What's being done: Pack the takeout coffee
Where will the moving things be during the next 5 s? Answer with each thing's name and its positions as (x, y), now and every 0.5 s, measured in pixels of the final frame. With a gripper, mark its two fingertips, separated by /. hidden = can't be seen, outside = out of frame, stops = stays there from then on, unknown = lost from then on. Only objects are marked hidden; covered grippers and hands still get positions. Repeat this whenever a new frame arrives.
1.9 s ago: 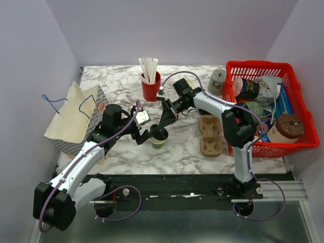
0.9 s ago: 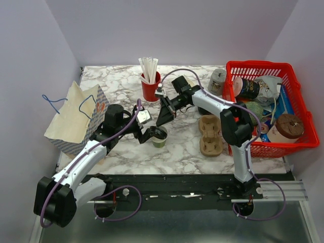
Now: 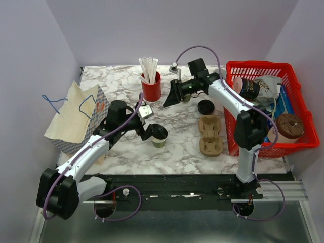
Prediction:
black plastic cup lid: (159, 132) (160, 131) (160, 130) (162, 127) (171, 122) (176, 120) (177, 120) (177, 120) (177, 120) (166, 118) (163, 127)
robot's left gripper: (151, 116)/(158, 131) (153, 115)/(160, 129) (154, 115)/(161, 128) (157, 113)/(164, 125) (156, 115)/(163, 127) (151, 112)/(159, 125) (146, 110)/(154, 123) (144, 109)/(152, 121) (143, 109)/(152, 121) (141, 107)/(150, 121) (141, 110)/(150, 125)
robot's right gripper: (163, 106)/(166, 105) (168, 116)/(171, 109) (166, 122)/(168, 115) (165, 125)/(167, 119) (165, 125)/(167, 120) (175, 117)/(176, 112) (179, 127)/(179, 122) (179, 127)/(178, 123) (179, 126)/(179, 126) (166, 111)/(166, 111) (166, 130)/(166, 130)

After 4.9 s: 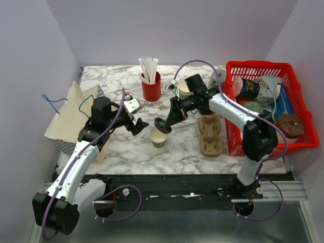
black plastic cup lid: (163, 126) (163, 132) (161, 131) (160, 131) (159, 131) (158, 129) (158, 127) stops
robot's left gripper: (140, 109)/(149, 123) (145, 115)/(153, 130) (147, 117)/(153, 132) (151, 116)/(157, 131) (153, 116)/(158, 131) (154, 117)/(159, 133) (154, 117)/(159, 132) (154, 116)/(160, 130) (153, 112)/(160, 127) (153, 110)/(160, 124) (154, 110)/(160, 124)
robot's right gripper: (165, 126)/(165, 126) (165, 130)/(165, 130) (162, 128)/(162, 128) (161, 128)/(161, 129) (160, 128)/(160, 128) (159, 125)/(159, 126) (160, 122)/(161, 122) (160, 119)/(161, 120) stops

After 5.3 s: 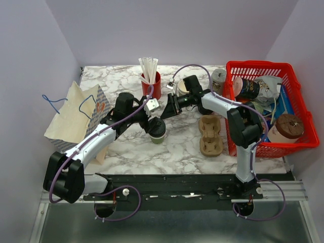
robot's left gripper: (154, 111)/(160, 125) (154, 114)/(160, 127) (155, 117)/(161, 129) (156, 118)/(161, 130) (157, 119)/(162, 131) (158, 120)/(162, 132) (155, 106)/(163, 119) (150, 110)/(159, 118) (151, 117)/(159, 123) (152, 121)/(159, 127) (151, 120)/(159, 126)
robot's right gripper: (161, 118)/(162, 118) (161, 118)/(162, 118) (161, 118)/(163, 119) (161, 119)/(163, 119) (161, 119)/(163, 118) (161, 118)/(163, 118) (164, 116)/(166, 114) (171, 121)/(172, 117) (170, 138)/(171, 129) (168, 140)/(169, 131) (166, 138)/(168, 129)

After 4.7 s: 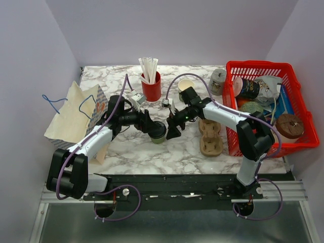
robot's left gripper: (152, 121)/(159, 127) (148, 115)/(156, 120) (146, 121)/(154, 125) (147, 124)/(154, 127) (149, 122)/(156, 124) (151, 121)/(158, 123) (153, 121)/(160, 122) (155, 122)/(161, 122) (156, 119)/(161, 120) (150, 110)/(157, 113) (144, 116)/(153, 119)
robot's right gripper: (166, 138)/(168, 129) (167, 137)/(168, 128) (163, 129)/(165, 124) (161, 128)/(165, 123) (161, 127)/(164, 124) (161, 127)/(164, 124) (162, 128)/(164, 127) (162, 128)/(163, 127) (160, 131)/(161, 129) (157, 132)/(159, 130) (156, 129)/(158, 128)

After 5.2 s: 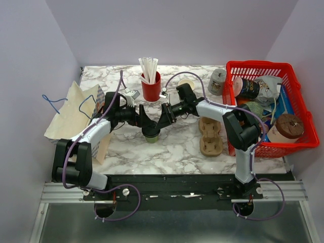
robot's left gripper: (144, 119)/(153, 122) (146, 127)/(153, 128) (150, 125)/(155, 126) (145, 107)/(153, 113) (141, 124)/(149, 135) (144, 126)/(152, 137) (146, 125)/(154, 135) (148, 124)/(155, 136) (148, 122)/(154, 135) stops

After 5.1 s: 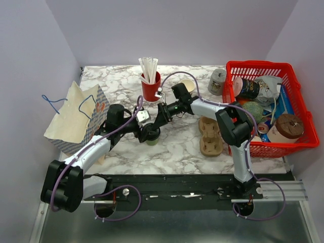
green paper coffee cup: (152, 136) (150, 135) (150, 135) (150, 134) (151, 132) (150, 122) (149, 116) (148, 118) (150, 120) (150, 122) (151, 123)
black plastic cup lid: (151, 132) (149, 131) (149, 131) (150, 130) (151, 127) (153, 117) (156, 113) (157, 115) (158, 119) (159, 121) (159, 121)
robot's left gripper: (148, 120)/(154, 134) (147, 119)/(153, 133) (145, 119)/(151, 133) (148, 122)/(154, 136) (148, 120)/(154, 135) (152, 108)/(158, 122) (149, 100)/(157, 112) (148, 99)/(155, 112) (144, 112)/(148, 125) (146, 117)/(149, 129) (148, 123)/(150, 131)
robot's right gripper: (153, 128)/(155, 127) (154, 114)/(156, 112) (163, 102)/(168, 92) (172, 115)/(177, 104) (173, 113)/(178, 101) (174, 112)/(179, 100) (178, 112)/(183, 101) (178, 113)/(183, 101) (178, 113)/(183, 102) (177, 114)/(183, 102) (176, 115)/(181, 104)

